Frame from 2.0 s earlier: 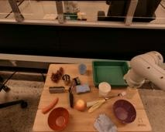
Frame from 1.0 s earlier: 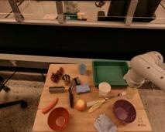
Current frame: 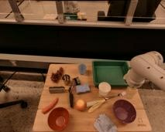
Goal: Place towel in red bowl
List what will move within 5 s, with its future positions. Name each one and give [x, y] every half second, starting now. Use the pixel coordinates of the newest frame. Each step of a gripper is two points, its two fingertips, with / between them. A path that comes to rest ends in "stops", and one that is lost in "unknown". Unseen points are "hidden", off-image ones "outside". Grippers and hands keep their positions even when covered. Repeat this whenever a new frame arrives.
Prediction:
robot's right gripper: [129, 96]/[124, 78] [129, 96]/[124, 78] [129, 96]/[124, 78] [128, 97]/[123, 78] [127, 101]/[122, 81] [125, 108]/[119, 87] [121, 115]/[115, 93] [118, 121]/[111, 99] [114, 123]/[108, 101] [111, 124]/[105, 103] [111, 127]/[105, 106]

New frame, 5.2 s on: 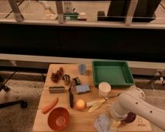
robot's right gripper: [111, 128]/[105, 107] [111, 130]/[105, 109] [109, 130]/[103, 110] outside/[101, 112] outside/[100, 112] outside/[100, 112] [104, 128]/[101, 117] [104, 123]/[103, 121] stops

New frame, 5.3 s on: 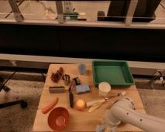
robot's right gripper: [104, 124]/[103, 122] [105, 128]/[102, 118] outside/[100, 113] [108, 130]/[101, 110] [112, 123]/[104, 101] [110, 124]/[103, 102] [107, 126]/[101, 105] [106, 126]/[100, 106] [106, 128]/[101, 107] [105, 128]/[100, 107] [105, 129]/[100, 108]

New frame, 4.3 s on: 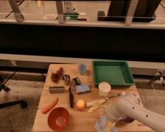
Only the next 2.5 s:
robot's right gripper: [106, 128]/[101, 107] [105, 128]/[100, 108] [105, 129]/[100, 108] [104, 127]/[100, 110] [102, 121]/[100, 116] [102, 121]/[101, 115]

